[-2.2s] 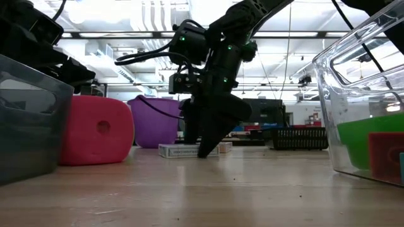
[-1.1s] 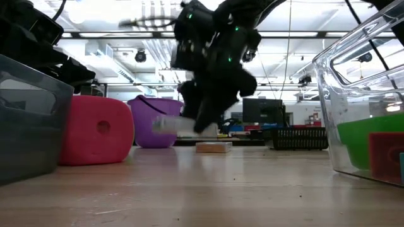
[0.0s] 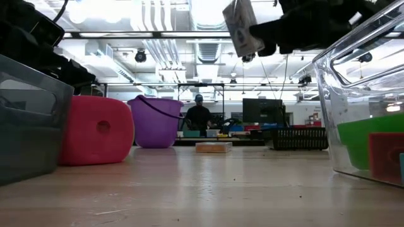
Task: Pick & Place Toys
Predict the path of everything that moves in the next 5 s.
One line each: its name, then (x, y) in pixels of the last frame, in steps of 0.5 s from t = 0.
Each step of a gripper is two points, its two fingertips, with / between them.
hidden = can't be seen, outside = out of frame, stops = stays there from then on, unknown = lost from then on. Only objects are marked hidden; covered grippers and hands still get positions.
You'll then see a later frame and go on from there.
white printed box: (243, 26) (252, 56) (260, 85) (268, 110) (278, 115) (287, 120) (288, 122) hidden hidden hidden hidden
robot's right gripper: (245, 32)/(234, 39) (252, 59)/(245, 63) (255, 89)/(253, 90) (268, 114)/(269, 111) (282, 123)/(284, 116) (288, 126)/(290, 119) (290, 128)/(293, 119) (282, 118)/(285, 111) (253, 98)/(254, 98) (225, 128)/(227, 125) (221, 136)/(226, 128)

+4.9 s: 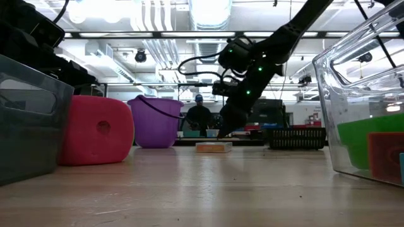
orange and white box: (214, 147) (214, 147) (214, 147) (214, 147) (214, 147) (214, 147) (213, 147) (206, 148) (200, 149) stops
robot's right gripper: (218, 137)/(223, 129) (227, 138)/(229, 131) (225, 139)/(227, 132) (226, 137)/(228, 131) (225, 134)/(226, 134) (223, 138)/(223, 138) (218, 146)/(218, 146) (204, 145)/(204, 145) (212, 115)/(212, 115) (212, 120)/(212, 120) (229, 138)/(213, 130)

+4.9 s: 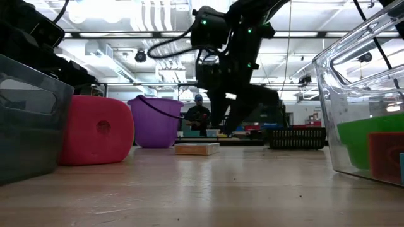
orange and white box: (197, 149) (197, 149) (197, 149) (195, 149) (194, 149) (195, 149) (193, 145) (190, 145) (188, 150) stops
robot's right gripper: (226, 133)/(215, 128) (229, 150)/(207, 137) (215, 148)/(188, 134) (211, 160)/(182, 148) (213, 167)/(186, 159) (209, 165)/(190, 159) (210, 158)/(191, 156) (193, 135)/(188, 136) (196, 141)/(196, 141) (196, 141)/(196, 141) (203, 140)/(192, 136)

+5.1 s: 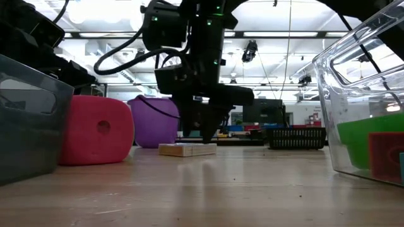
orange and white box: (187, 149) (187, 149) (187, 149) (187, 149) (188, 149) (189, 148) (188, 140) (175, 132) hidden hidden hidden
robot's right gripper: (205, 141)/(189, 135) (205, 144)/(183, 132) (207, 155)/(184, 145) (209, 164)/(184, 156) (207, 163)/(188, 158) (208, 162)/(190, 157) (205, 143)/(188, 146) (195, 137)/(178, 141) (181, 124)/(167, 127) (142, 42)/(135, 47) outside

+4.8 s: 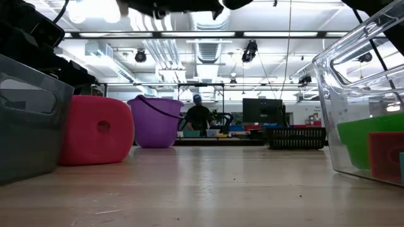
orange and white box: hidden hidden (156, 10) (180, 38) (224, 64) (256, 81) (272, 95) (285, 107) (288, 116) (286, 122) hidden
robot's right gripper: outside/(120, 2) outside (150, 6)/(159, 14) (171, 41)/(180, 43) (218, 69)/(224, 66) (256, 87)/(259, 81) (274, 104)/(275, 96) (287, 112)/(287, 104) (290, 117)/(288, 111) (290, 125)/(287, 119) (292, 131)/(289, 127)

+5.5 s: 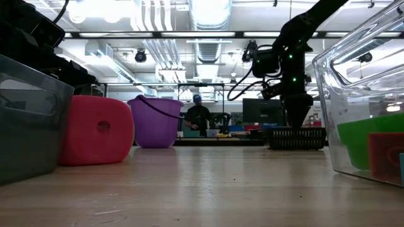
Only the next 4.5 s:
robot's right gripper: (294, 132)/(291, 126) (291, 128)/(289, 124) (251, 77)/(251, 80) (256, 38)/(253, 41) (269, 32)/(267, 33) (295, 36)/(294, 36) (303, 59)/(303, 59) (318, 64)/(315, 64) (315, 61)/(311, 62) (316, 61)/(310, 63)

